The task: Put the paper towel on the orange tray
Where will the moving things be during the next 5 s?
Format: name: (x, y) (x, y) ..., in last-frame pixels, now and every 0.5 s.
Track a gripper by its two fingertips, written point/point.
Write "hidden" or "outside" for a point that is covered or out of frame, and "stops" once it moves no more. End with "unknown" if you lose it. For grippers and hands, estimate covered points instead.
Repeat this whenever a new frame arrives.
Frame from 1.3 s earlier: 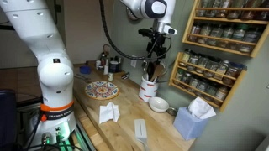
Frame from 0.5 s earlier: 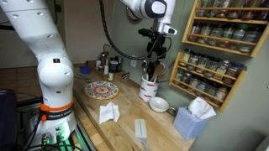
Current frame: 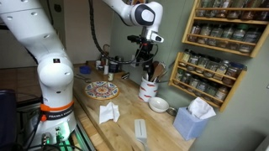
white paper towel: (109, 113) (109, 113) (109, 113) (109, 113) (109, 113) (109, 113) (109, 113) (109, 113) (110, 112) (113, 98) (112, 87)
gripper: (145, 71)/(137, 67) (128, 76)/(124, 76) (126, 77)/(123, 77) (118, 79)/(115, 81) (113, 88)/(111, 90) (111, 96)/(108, 99) (111, 101)/(109, 104) (114, 105)/(113, 107) (115, 108)/(114, 108) (119, 94)/(119, 94) (113, 75)/(113, 75)

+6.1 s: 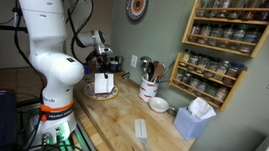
white paper towel: (104, 83) (103, 85) (103, 87) (102, 89) (104, 89) (103, 87) (102, 87) (101, 88) stops
gripper: (107, 78)/(107, 78) (104, 82)/(104, 83) (104, 84)/(104, 84) (105, 86)/(105, 86) (107, 87)/(107, 87) (108, 84)/(105, 85) (109, 81)/(103, 82) (107, 87)/(101, 88) (106, 89)/(100, 86) (105, 88)/(100, 84) (105, 81)/(101, 76)

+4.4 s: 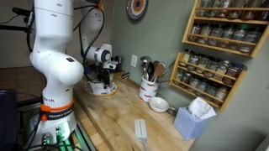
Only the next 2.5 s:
gripper: (105, 88)/(100, 84) (105, 82)/(101, 77) (100, 79)/(96, 74) (96, 67)/(92, 64) (104, 58)/(96, 56) (110, 59)/(100, 57)

